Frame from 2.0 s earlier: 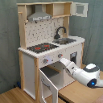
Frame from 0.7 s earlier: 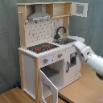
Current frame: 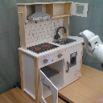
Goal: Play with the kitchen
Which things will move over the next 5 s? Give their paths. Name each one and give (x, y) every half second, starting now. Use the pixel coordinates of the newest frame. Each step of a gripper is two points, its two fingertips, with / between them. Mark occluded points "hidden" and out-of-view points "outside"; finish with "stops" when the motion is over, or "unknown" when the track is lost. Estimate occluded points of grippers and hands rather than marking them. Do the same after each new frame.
gripper: (82, 34)/(84, 42) (89, 24)/(90, 34) (97, 14)/(97, 25) outside outside outside outside outside outside outside outside

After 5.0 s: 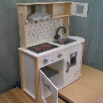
white toy microwave door: (80, 10) (80, 10) (80, 10) (80, 10) (80, 10) (80, 10) (78, 10) (76, 10) (73, 10) (69, 10) (67, 10)
gripper: outside outside outside (101, 4)/(101, 4) (99, 5)/(99, 5) (93, 8)/(93, 8) (86, 9)/(86, 9) (81, 9)/(81, 9) (76, 9)/(76, 9) (71, 9)/(71, 9) (68, 9)/(68, 9)

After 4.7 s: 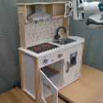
white toy microwave door: (68, 10) (66, 10) (65, 10) (64, 10) (63, 10) stops
gripper: (70, 9)/(70, 9) (66, 9)/(66, 9) (63, 10)/(63, 10) (61, 10)/(61, 10) (60, 10)/(60, 10) (59, 9)/(59, 9) (58, 9)/(58, 9) (59, 5)/(59, 5) (60, 3)/(60, 3) outside/(61, 4) outside/(61, 6)

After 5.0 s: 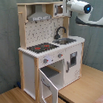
gripper: outside/(61, 6) outside/(63, 6) outside/(66, 6) outside/(68, 8) (68, 3)/(68, 12) (67, 10)/(68, 18) (64, 20)/(66, 27) (61, 32)/(64, 37) (61, 41)/(64, 46) (62, 49)/(65, 54) (64, 54)/(66, 59)

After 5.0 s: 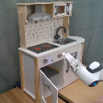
gripper: (64, 54)/(66, 59) (65, 55)/(67, 61) (66, 55)/(67, 61) (67, 54)/(68, 61) (68, 54)/(69, 60) (66, 53)/(68, 60) (65, 51)/(66, 58) (62, 51)/(63, 58) (59, 52)/(61, 59) (60, 54)/(61, 57) (60, 55)/(60, 55)

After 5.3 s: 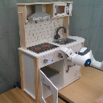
gripper: (60, 55)/(60, 55) (60, 55)/(60, 55) (60, 55)/(60, 55) (60, 55)/(60, 55) (60, 55)/(60, 55) (60, 55)/(60, 55) (60, 55)/(60, 55) (60, 55)/(60, 55) (60, 55)/(60, 55) (58, 56)/(61, 54) (56, 56)/(62, 53)

